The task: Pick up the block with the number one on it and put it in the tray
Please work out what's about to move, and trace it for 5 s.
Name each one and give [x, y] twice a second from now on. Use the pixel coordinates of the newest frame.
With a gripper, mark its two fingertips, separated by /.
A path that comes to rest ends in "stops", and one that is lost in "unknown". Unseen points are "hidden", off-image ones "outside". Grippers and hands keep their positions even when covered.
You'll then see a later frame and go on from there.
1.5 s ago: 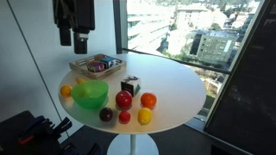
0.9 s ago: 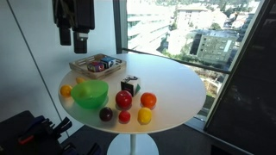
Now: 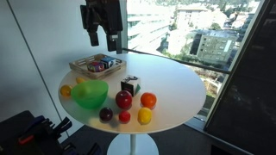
gripper: [112, 52]/[96, 47] [129, 55]/[113, 50] [137, 56]/[120, 53] [140, 58]/[123, 55] [142, 58]/[125, 55] [142, 59]/[125, 57] [139, 67]/[123, 64] [138, 72]/[123, 69] [138, 76]/[124, 72] [138, 78]/[124, 75] [138, 79]/[124, 76]

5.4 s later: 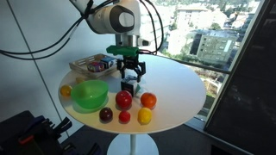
black and white block: [131, 86] [131, 86] [131, 85] [129, 77] [124, 67] [118, 58] [117, 56] [117, 55] [116, 53] [108, 47] [98, 46]
gripper: [138, 82]/[124, 79] [139, 84]/[125, 81] [136, 84]/[128, 82] [133, 75]/[128, 75] [126, 65]/[123, 64] [120, 55]/[117, 54] [118, 52]/[116, 52] [118, 53]/[116, 52] [117, 51]/[115, 51] [109, 45]/[107, 45] [99, 44]/[96, 44]

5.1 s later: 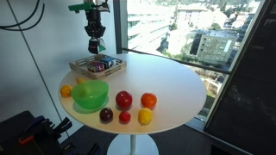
black and white block: [97, 46] [95, 48] [93, 47] [90, 49] [88, 50] [87, 50] [87, 50] [88, 52] [87, 55] [87, 57] [86, 59]
gripper: [98, 44]/[95, 44] [96, 47]/[93, 47] [94, 46]/[92, 46] [91, 47]/[89, 47] [88, 49]/[86, 49] [87, 50]/[85, 50] [88, 48]/[86, 48] [88, 50]/[86, 50] [87, 54]/[85, 53] [87, 55]/[85, 55] [88, 57]/[84, 57]

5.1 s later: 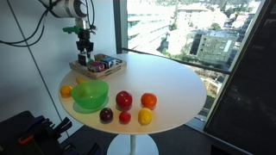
gripper: [89, 57]/[83, 57] [91, 55]/[82, 54] [90, 51]/[82, 50] [90, 47]/[82, 46] [89, 44]/[81, 44] [84, 40]/[75, 41] [79, 34]/[69, 34] [75, 27]/[65, 28] [72, 23]/[62, 24] [71, 23]/[63, 24] [70, 24]/[61, 24]

